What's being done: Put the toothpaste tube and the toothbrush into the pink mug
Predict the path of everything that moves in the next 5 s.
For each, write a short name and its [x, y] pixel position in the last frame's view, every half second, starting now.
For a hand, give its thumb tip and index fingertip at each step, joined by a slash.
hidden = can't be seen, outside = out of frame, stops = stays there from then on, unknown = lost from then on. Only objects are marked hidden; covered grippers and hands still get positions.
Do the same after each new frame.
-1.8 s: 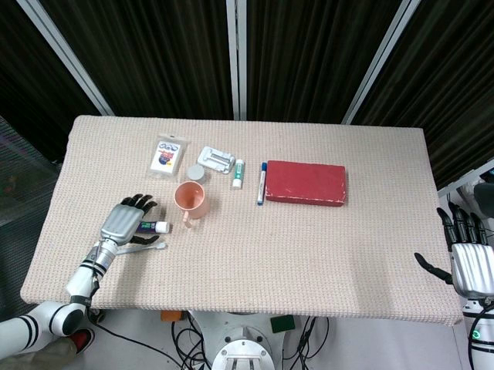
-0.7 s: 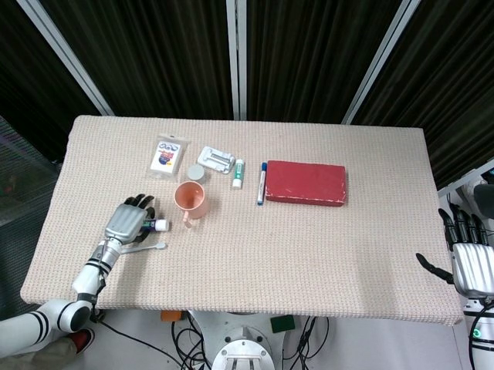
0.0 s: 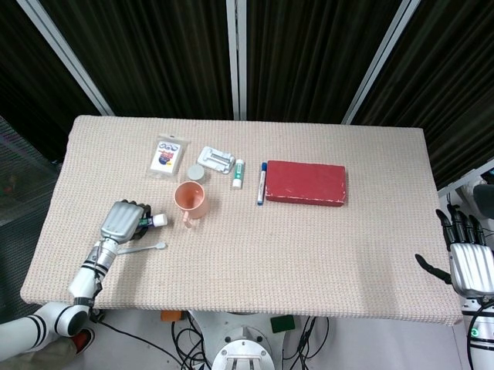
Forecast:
purple toothpaste tube with white cap: [145, 222] [137, 199] [156, 181] [183, 176] [191, 180] [188, 185] [186, 188] [185, 189] [184, 190] [182, 193] [182, 193]
left robot hand: [147, 227]/[149, 214] [141, 203]/[139, 192] [160, 186]/[155, 174] [187, 181]/[181, 169] [195, 186]/[189, 173] [192, 189]/[189, 171] [190, 191]/[189, 170] [190, 193]/[188, 169] [189, 194]/[189, 172] [187, 191]/[182, 162] [158, 199]/[153, 170]
right robot hand: [416, 254]/[437, 210] [415, 255]/[436, 210] [416, 252]/[437, 208] [419, 251]/[441, 206] [420, 251]/[442, 206] [419, 251]/[441, 207] [418, 252]/[440, 208] [418, 252]/[440, 208] [419, 251]/[442, 207] [420, 250]/[442, 206] [424, 247]/[448, 202]

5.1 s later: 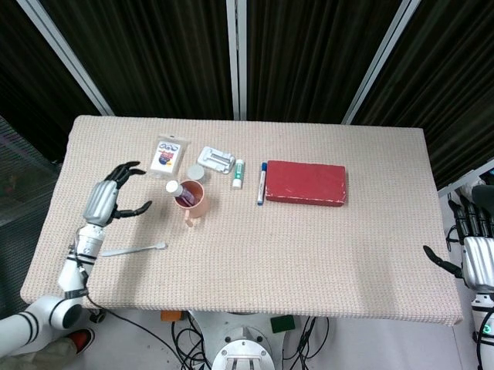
pale gray toothbrush: [134, 250] [134, 250] [134, 250] [134, 250] [132, 250] [130, 248] [122, 237] [112, 212] [128, 177] [166, 170] [180, 178]
left robot hand: [151, 202]/[146, 173] [134, 263]/[132, 236] [131, 256]/[132, 241] [134, 254]/[136, 244] [134, 252]/[135, 245] [134, 250]/[134, 243] [126, 239]/[124, 232] [115, 215]/[111, 207] [133, 182]/[132, 171] [170, 173]/[167, 166] [184, 181]/[181, 176]

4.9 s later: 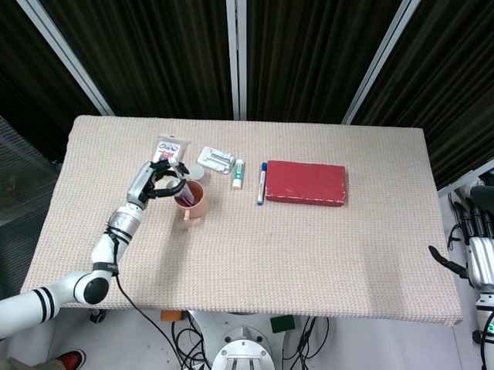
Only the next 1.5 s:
pale gray toothbrush: [181, 177] [180, 183] [180, 194] [176, 200]
left robot hand: [184, 180]/[181, 175] [184, 185]/[181, 180] [183, 188]/[178, 176] [140, 192]/[134, 157]
right robot hand: [430, 246]/[455, 202] [428, 245]/[455, 201] [429, 245]/[455, 202] [441, 250]/[470, 208]

